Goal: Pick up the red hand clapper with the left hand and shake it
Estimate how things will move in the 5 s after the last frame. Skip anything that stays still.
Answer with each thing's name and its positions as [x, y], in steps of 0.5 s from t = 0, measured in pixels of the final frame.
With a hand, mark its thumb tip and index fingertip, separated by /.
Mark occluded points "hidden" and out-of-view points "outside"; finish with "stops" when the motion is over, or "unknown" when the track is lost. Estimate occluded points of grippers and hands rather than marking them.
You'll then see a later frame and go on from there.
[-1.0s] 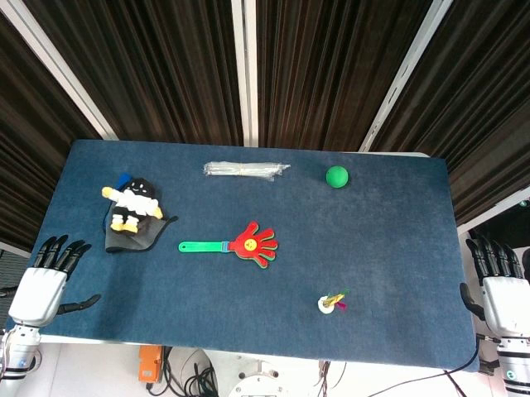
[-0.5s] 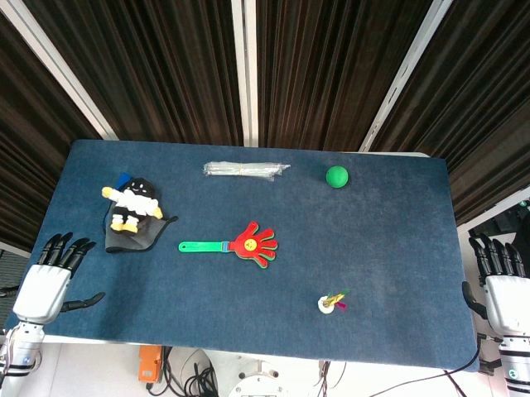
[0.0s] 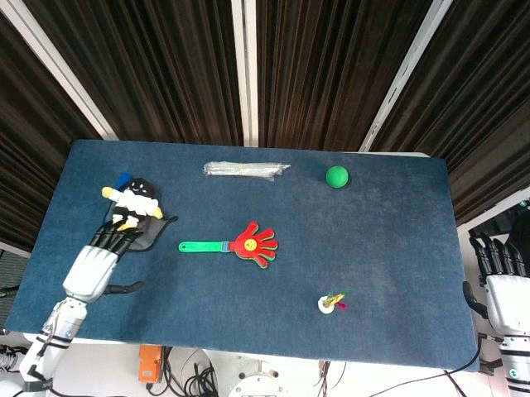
red hand clapper with green handle: [232, 246] [232, 246] [232, 246] [232, 246] [232, 246] [232, 246] [231, 244] [228, 238] [226, 234] [225, 227] [224, 229]
left robot hand: [142, 284]/[143, 232] [193, 280]/[204, 231] [214, 268]/[227, 226] [224, 262]/[233, 227] [228, 260]/[236, 231] [225, 257]/[234, 235] [224, 255]/[232, 234] [222, 251]/[229, 232] [221, 248]/[226, 228] [221, 243]/[227, 215] [219, 243]/[220, 226]
right robot hand: [465, 281]/[471, 237] [468, 280]/[473, 237] [471, 280]/[477, 237] [474, 279]/[480, 237] [476, 278]/[483, 237] [479, 278]/[486, 237] [478, 278]/[486, 237] [478, 279]/[485, 237] stops

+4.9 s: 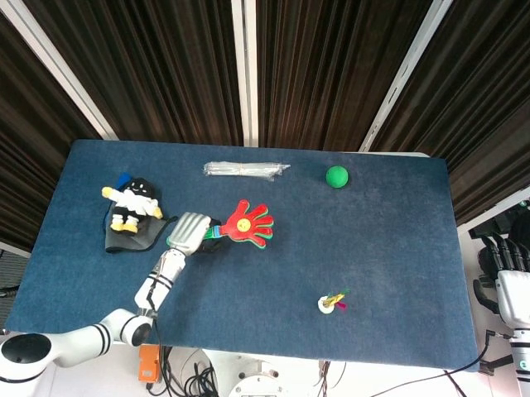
red hand clapper with green handle: [224, 228] [224, 232] [218, 221] [211, 214] [216, 215] [217, 213] [221, 237] [222, 235] [215, 203] [225, 232] [232, 250]
left robot hand: [219, 243]/[221, 225] [218, 245]/[216, 230] [213, 235]/[210, 220] [211, 225]/[207, 213] [216, 226]/[211, 214] [217, 223]/[209, 214] [211, 239]/[209, 230] [214, 239]/[210, 229] [221, 219]/[215, 215] [221, 239]/[217, 228] [217, 250]/[218, 240]

